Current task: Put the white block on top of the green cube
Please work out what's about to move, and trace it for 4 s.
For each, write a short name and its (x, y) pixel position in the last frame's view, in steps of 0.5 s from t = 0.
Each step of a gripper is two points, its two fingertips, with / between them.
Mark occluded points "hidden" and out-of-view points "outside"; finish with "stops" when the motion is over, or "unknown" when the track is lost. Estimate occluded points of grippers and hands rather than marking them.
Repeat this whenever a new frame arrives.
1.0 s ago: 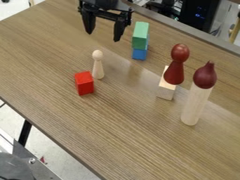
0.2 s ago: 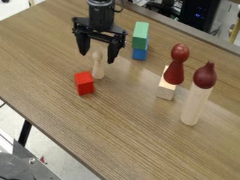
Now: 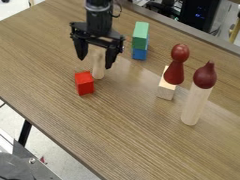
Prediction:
small pale wooden peg figure: (98, 65) (97, 64) (105, 53) (127, 34) (139, 25) (143, 19) (145, 17) (144, 16) (142, 15)
black robot gripper: (82, 60)/(108, 69) (86, 65)/(100, 71) (95, 56)/(108, 59) (117, 36)/(130, 39) (129, 27)/(143, 30) (133, 22)/(146, 24) (135, 20)/(149, 23) (135, 19)/(148, 21) (132, 19)/(146, 23)

